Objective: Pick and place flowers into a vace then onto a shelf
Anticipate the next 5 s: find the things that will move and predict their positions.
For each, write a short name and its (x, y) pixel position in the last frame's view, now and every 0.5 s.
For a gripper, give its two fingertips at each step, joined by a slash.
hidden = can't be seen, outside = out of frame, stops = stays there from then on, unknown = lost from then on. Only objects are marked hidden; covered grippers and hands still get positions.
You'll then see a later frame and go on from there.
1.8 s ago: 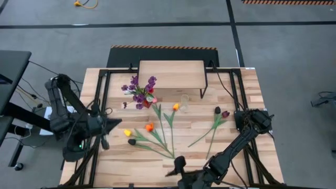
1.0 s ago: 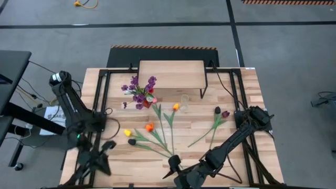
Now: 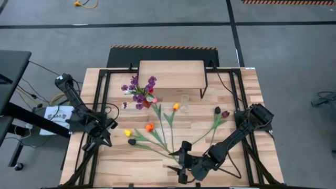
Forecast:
robot's left gripper: (111, 147)/(111, 147) (114, 145)/(114, 145) (124, 139)/(124, 139) (128, 143)/(128, 143) (129, 145)/(129, 145) stops
robot's right gripper: (167, 166)/(169, 155) (164, 166)/(165, 155) (161, 166)/(162, 155) (162, 166)/(162, 156) (164, 161)/(165, 152) (166, 161)/(167, 151) (167, 162)/(167, 153) (166, 162)/(166, 153) (165, 162)/(165, 155) (163, 161)/(163, 156) (163, 155)/(163, 154)

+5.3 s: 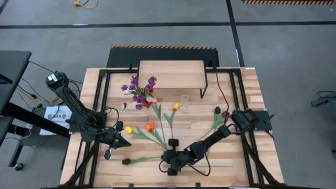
black tulip: (143, 159) (143, 159) (135, 170) (128, 181) (126, 183) (147, 162) (150, 153) (147, 148) (144, 146) stops
robot's left gripper: (131, 145)/(131, 145) (131, 145)/(131, 145) (131, 144)/(131, 144) (132, 141)/(132, 141) (134, 144)/(134, 144) (140, 145)/(140, 145) (155, 146)/(155, 146) (158, 150)/(158, 150) (159, 149)/(159, 149) (161, 148)/(160, 151) (163, 147)/(162, 152)
robot's right gripper: (163, 155)/(163, 155) (162, 156)/(162, 156) (157, 162)/(157, 162) (149, 174)/(149, 174) (144, 175)/(144, 175) (170, 161)/(170, 161) (166, 151)/(166, 151) (168, 152)/(168, 152) (166, 151)/(166, 151) stops

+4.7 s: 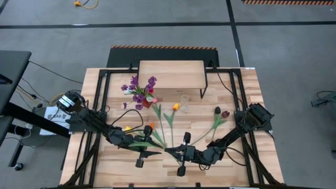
black tulip: (143, 144) (143, 144) (143, 144) (155, 149) (165, 138) (169, 124) (169, 107) (170, 96) (171, 97) (169, 116) (167, 134)
robot's left gripper: (162, 148)/(161, 153) (163, 146)/(162, 152) (163, 146)/(162, 148) (171, 148)/(171, 148) (179, 136)/(179, 136) (184, 125)/(184, 125) (183, 104)/(183, 104) (180, 87)/(180, 87) (183, 100)/(183, 100) (178, 128)/(178, 128) (175, 142)/(175, 142)
robot's right gripper: (165, 149)/(165, 149) (165, 150)/(165, 150) (165, 150)/(165, 150) (172, 154)/(173, 150) (198, 172)/(199, 167) (202, 176)/(202, 171) (195, 169)/(196, 165) (190, 166)/(191, 161) (187, 155)/(189, 151) (187, 142)/(189, 137) (175, 142)/(177, 134)

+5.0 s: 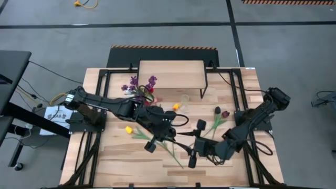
black tulip: (167, 134) (168, 135) (169, 136) (171, 140) (175, 142) (183, 143) (188, 128) (187, 98) (188, 83) (186, 82) (183, 90)
robot's left gripper: (175, 142)/(175, 142) (175, 141)/(175, 141) (177, 140)/(177, 140) (177, 139)/(177, 139) (177, 138)/(175, 143) (167, 131)/(165, 136) (143, 114)/(144, 120) (133, 121)/(133, 127) (131, 133)/(131, 138) (131, 135)/(130, 140) (128, 140)/(126, 145)
robot's right gripper: (175, 142)/(177, 134) (171, 143)/(172, 134) (170, 141)/(170, 135) (170, 137)/(170, 137) (172, 137)/(172, 137) (183, 140)/(183, 140) (177, 129)/(177, 129) (189, 91)/(189, 91) (186, 81)/(186, 81) (183, 83)/(183, 83) (182, 87)/(183, 85)

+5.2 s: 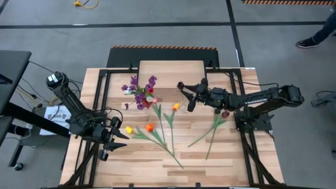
dark purple tulip: (213, 127) (213, 127) (213, 127) (213, 127) (213, 127) (213, 127) (211, 128) (205, 133) (199, 143) (192, 153) (189, 157)
robot's left gripper: (129, 139)/(127, 144) (132, 137)/(130, 143) (127, 149)/(125, 154) (128, 155)/(126, 160) (128, 156)/(126, 161) (128, 156)/(126, 161) (128, 156)/(126, 161) (129, 156)/(127, 161) (142, 159)/(141, 164) (159, 157)/(159, 162) (162, 159)/(161, 164)
robot's right gripper: (181, 90)/(184, 86) (181, 103)/(184, 95) (190, 120)/(191, 112) (202, 128)/(204, 122) (210, 134)/(211, 129) (211, 132)/(211, 128) (210, 129)/(210, 129) (205, 135)/(205, 135) (197, 147)/(197, 147) (190, 153)/(190, 153) (187, 157)/(187, 157)

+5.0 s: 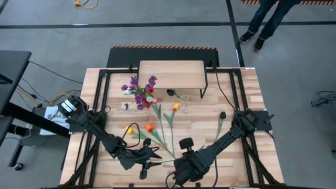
dark purple tulip: (189, 157) (189, 158) (188, 159) (188, 159) (188, 159) (189, 159) (190, 160) (191, 160) (188, 151) (183, 143) (185, 147)
robot's left gripper: (162, 159)/(161, 164) (162, 156)/(162, 161) (159, 158)/(158, 163) (155, 159)/(155, 163) (157, 159)/(157, 163) (158, 156)/(158, 156) (161, 161)/(161, 161) (161, 166)/(161, 166) (159, 161)/(159, 161) (153, 159)/(153, 159) (154, 161)/(154, 161)
robot's right gripper: (187, 157)/(187, 157) (184, 155)/(184, 155) (187, 160)/(187, 160) (187, 162)/(187, 162) (186, 162)/(186, 162) (186, 162)/(186, 162) (188, 150)/(188, 150) (210, 175)/(210, 175) (212, 178)/(212, 178) (188, 168)/(188, 168) (172, 158)/(172, 158)

